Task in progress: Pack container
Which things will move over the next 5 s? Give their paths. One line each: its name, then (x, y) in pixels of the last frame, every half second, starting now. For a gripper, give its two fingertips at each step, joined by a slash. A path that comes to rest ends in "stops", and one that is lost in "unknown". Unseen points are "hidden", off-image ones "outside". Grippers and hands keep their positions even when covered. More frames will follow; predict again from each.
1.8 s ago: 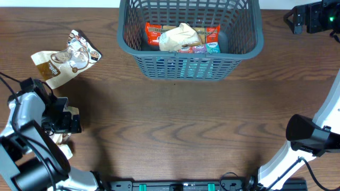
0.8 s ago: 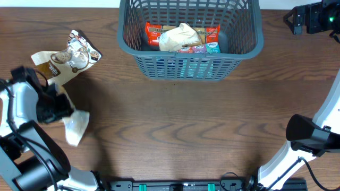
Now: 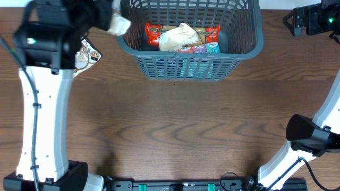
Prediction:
plain cream pouch: (114, 19) (165, 13) (168, 29) (171, 40) stops
printed snack bag with brown label: (66, 60) (66, 60) (66, 60) (66, 60) (66, 60) (66, 60) (66, 60) (66, 60) (69, 60) (71, 60) (76, 56)
robot's left gripper: outside outside (167, 16)/(170, 26) (161, 0)/(170, 26) outside/(109, 12) (37, 8)/(65, 27) (49, 13)/(71, 32) (52, 35)/(71, 50) (62, 46)/(79, 61) (73, 55)/(75, 57) (79, 54)/(80, 54)

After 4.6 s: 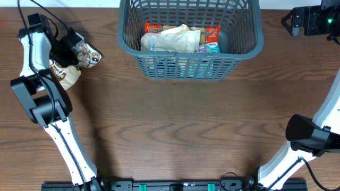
printed snack bag with brown label: (72, 60) (76, 55) (115, 34) (160, 16) (188, 22) (199, 33) (207, 37) stops
robot's left gripper: (74, 56)/(75, 57) (78, 49)/(79, 50) (93, 4)/(95, 5) outside (190, 6)/(190, 7) (191, 13)/(193, 32) outside (58, 5)/(94, 19) (55, 32)/(90, 41) (47, 34)/(82, 42) (47, 34)/(82, 42)
robot's right gripper: (286, 20)/(317, 18) (287, 21)/(318, 18) (288, 22)/(319, 19) (287, 22)/(319, 20) (286, 26)/(318, 23) (286, 26)/(318, 23) (291, 14)/(324, 11) (298, 1)/(333, 1) (279, 20)/(314, 17) (275, 35)/(309, 33) (275, 36)/(310, 34)

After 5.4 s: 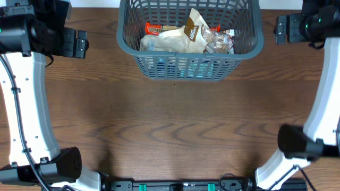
robot's left gripper: (47, 34)/(82, 42) (47, 34)/(82, 42) (47, 34)/(82, 42) (47, 34)/(82, 42) (47, 34)/(82, 42) (47, 34)/(82, 42) (47, 34)/(82, 42) (47, 34)/(82, 42) (47, 34)/(82, 42) (48, 28)/(86, 35) (75, 87)/(108, 93)
robot's right gripper: (276, 31)/(312, 29) (274, 55)/(313, 53) (260, 79)/(294, 80) (242, 95)/(272, 93) (234, 103)/(264, 99) (236, 107)/(264, 105) (242, 106)/(271, 106) stops

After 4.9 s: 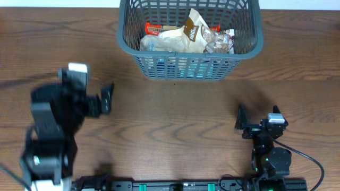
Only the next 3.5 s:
robot's left gripper: (74, 79)/(108, 85) (74, 97)/(107, 100) (66, 109)/(98, 105) (71, 111)/(101, 106) (82, 107)/(111, 108) (84, 106)/(114, 109) (89, 105)/(119, 111) (89, 105)/(119, 111)

